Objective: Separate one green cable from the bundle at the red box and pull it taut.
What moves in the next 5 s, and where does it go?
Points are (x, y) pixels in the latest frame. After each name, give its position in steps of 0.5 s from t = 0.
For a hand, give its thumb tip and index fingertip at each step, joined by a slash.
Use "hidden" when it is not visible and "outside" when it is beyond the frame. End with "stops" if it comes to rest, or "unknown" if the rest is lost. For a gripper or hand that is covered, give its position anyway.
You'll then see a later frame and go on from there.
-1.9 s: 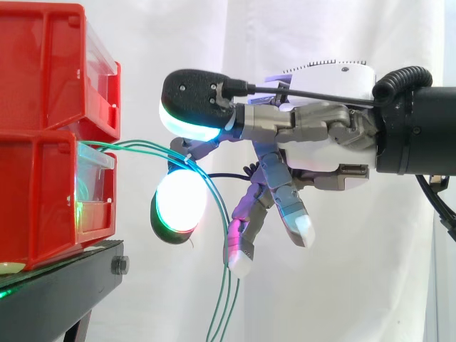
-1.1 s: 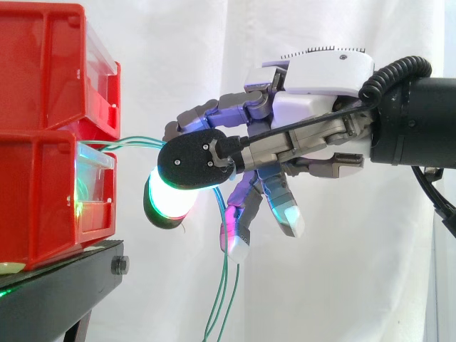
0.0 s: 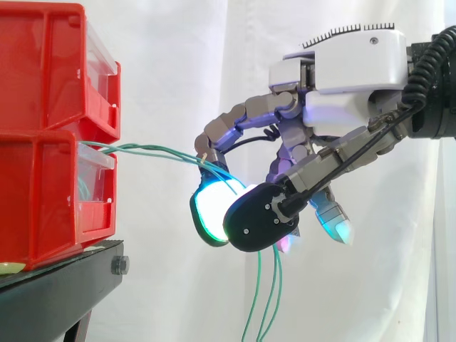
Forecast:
green cable: (232, 190) (241, 175) (247, 188) (252, 190) (249, 190) (246, 194) (250, 185) (255, 174) (258, 173) (260, 175) (262, 187)
green cable: (239, 184) (248, 170) (253, 185) (257, 191) (253, 196) (249, 204) (252, 199) (259, 187) (262, 185) (264, 187) (265, 206)
green cable: (241, 185) (251, 170) (255, 187) (259, 191) (256, 195) (253, 204) (255, 197) (261, 186) (264, 185) (266, 187) (271, 206)
yellow twist tie: (203, 160) (211, 150) (215, 165) (212, 166) (217, 173) (225, 185) (222, 175) (213, 159) (210, 158) (209, 160) (217, 177)
five-fingered robot hand: (231, 229)/(219, 234) (247, 222)/(232, 224) (273, 247)/(256, 236) (283, 255)/(265, 243) (301, 270)/(280, 266) (325, 295)/(300, 288) (329, 287)/(302, 287) (326, 264)/(298, 276) (328, 253)/(305, 276) (331, 246)/(315, 279) (352, 285)/(331, 295)

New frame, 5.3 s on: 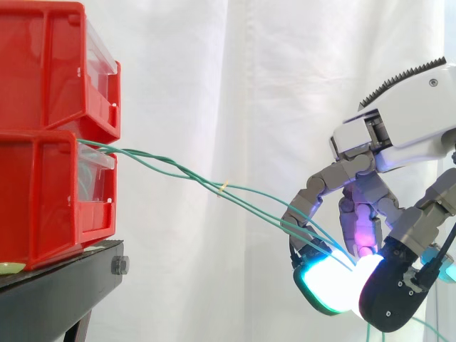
green cable: (264, 194) (266, 188) (269, 168) (269, 163) (269, 161) (271, 159) (275, 164) (278, 164) stops
green cable: (265, 218) (267, 214) (269, 200) (269, 191) (269, 185) (271, 178) (275, 183) (278, 186) stops
green cable: (274, 217) (280, 209) (283, 190) (284, 180) (284, 173) (282, 169) (282, 174) stops
yellow twist tie: (222, 188) (224, 179) (219, 163) (217, 159) (217, 156) (220, 155) (226, 159) (228, 161) (226, 157) stops
five-fingered robot hand: (365, 309)/(341, 305) (360, 297)/(343, 284) (353, 276)/(338, 260) (357, 260)/(340, 241) (354, 242)/(338, 226) (368, 231)/(349, 214) (387, 242)/(364, 226) (399, 251)/(375, 235) (406, 256)/(380, 244) (414, 260)/(385, 255) (430, 264)/(402, 269)

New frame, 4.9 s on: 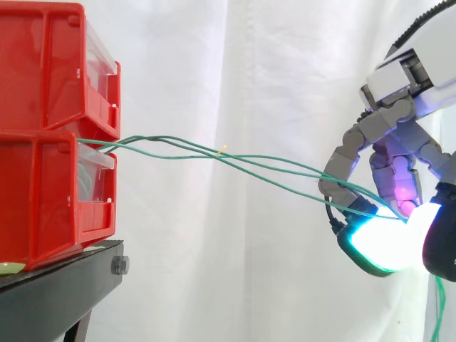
green cable: (281, 160) (278, 172) (278, 169) (281, 146) (292, 141) (292, 125) (292, 110) (286, 99) (289, 123) (289, 118) (289, 114)
green cable: (281, 186) (278, 194) (278, 189) (281, 169) (296, 153) (297, 132) (298, 111) (293, 101) (296, 125) (296, 115) (296, 107)
green cable: (285, 171) (281, 186) (281, 181) (284, 156) (298, 129) (293, 106) (289, 83) (286, 88) (292, 116) (292, 105) (292, 97)
yellow twist tie: (221, 151) (239, 167) (238, 163) (222, 140) (185, 122) (164, 119) (143, 117) (137, 122) (142, 130) (140, 128) (139, 127)
five-fingered robot hand: (423, 259)/(393, 264) (455, 285)/(436, 291) (455, 283)/(455, 297) (448, 252)/(442, 280) (408, 211)/(380, 250) (373, 177)/(347, 218) (338, 144)/(315, 185) (330, 126)/(305, 169) (332, 160)/(308, 199) (331, 143)/(306, 185) (332, 128)/(304, 171)

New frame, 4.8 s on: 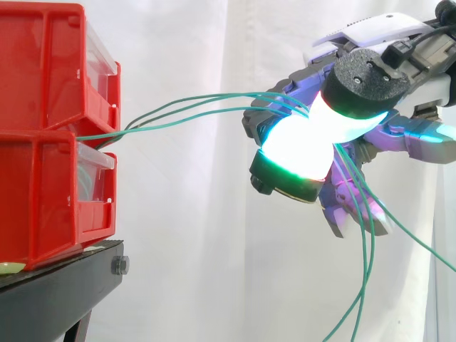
green cable: (289, 115) (289, 113) (289, 110) (289, 111) (289, 111) (288, 112) (288, 113) (288, 115) (284, 122) (280, 130) (278, 135)
green cable: (296, 109) (296, 104) (306, 107) (308, 108) (281, 124) (145, 196) (201, 204) (160, 210) (163, 210) (167, 210) (170, 210)
green cable: (292, 99) (292, 94) (292, 98) (292, 99) (292, 99) (292, 99) (292, 102) (292, 103) (292, 117) (294, 127) (295, 136)
yellow twist tie: (139, 127) (139, 126) (164, 124) (167, 123) (167, 122) (135, 133) (150, 135) (141, 138) (145, 141) (147, 145) (151, 149)
five-fingered robot hand: (331, 132)/(305, 175) (333, 123)/(303, 165) (335, 71)/(306, 161) (301, 59)/(308, 161) (318, 94)/(308, 161) (289, 46)/(308, 161) (308, 96)/(308, 162) (322, 91)/(309, 164) (315, 118)/(306, 173) (316, 134)/(304, 187) (321, 146)/(306, 199)

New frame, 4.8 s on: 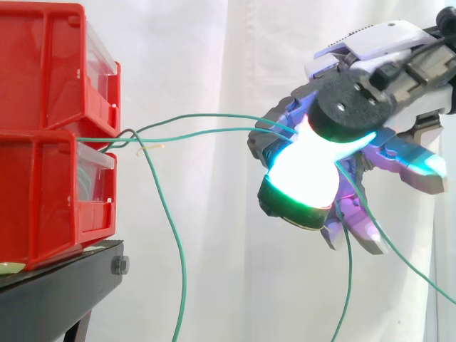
green cable: (279, 135) (276, 135) (273, 136) (271, 139) (269, 140) (269, 137) (265, 137) (265, 140) (265, 140) (263, 138) (238, 105)
green cable: (167, 210) (173, 209) (176, 210) (177, 210) (177, 210) (176, 210) (182, 211) (182, 212) (178, 212) (177, 213) (165, 214)
green cable: (295, 133) (295, 140) (295, 147) (297, 145) (297, 145) (296, 150) (182, 217) stops
yellow twist tie: (150, 148) (154, 150) (156, 151) (157, 155) (158, 157) (158, 157) (167, 168) (167, 170) (166, 174) (165, 175) (157, 171)
five-fingered robot hand: (325, 148)/(308, 199) (316, 142)/(304, 198) (311, 146)/(301, 201) (318, 111)/(305, 204) (321, 96)/(308, 205) (313, 132)/(306, 203) (367, 198)/(311, 199) (326, 114)/(313, 202) (325, 154)/(310, 207) (313, 168)/(298, 211) (243, 158)/(237, 188)

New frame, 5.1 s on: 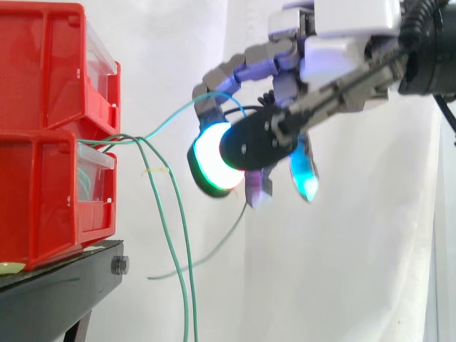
green cable: (232, 98) (214, 90) (217, 96) (254, 119) (282, 126) (288, 131) (291, 150) (281, 179) (278, 167) (277, 156) (275, 147)
green cable: (162, 214) (170, 217) (162, 216) (186, 215) (197, 213) (193, 213) (192, 212) (202, 212) (199, 212) (206, 210) (208, 208)
green cable: (183, 214) (176, 216) (180, 217) (189, 216) (196, 214) (188, 215) (188, 215) (189, 215) (186, 214) (190, 213) (191, 212)
yellow twist tie: (155, 170) (162, 180) (160, 185) (167, 170) (169, 157) (167, 159) (166, 159) (170, 157) (167, 152) (167, 148) (165, 143)
five-fingered robot hand: (227, 155)/(222, 182) (194, 155)/(196, 161) (197, 165)/(197, 160) (252, 165)/(248, 159) (291, 158)/(283, 152) (301, 154)/(290, 162) (319, 165)/(307, 189) (351, 185)/(336, 222) (358, 165)/(339, 209) (362, 153)/(343, 197) (368, 141)/(347, 184)

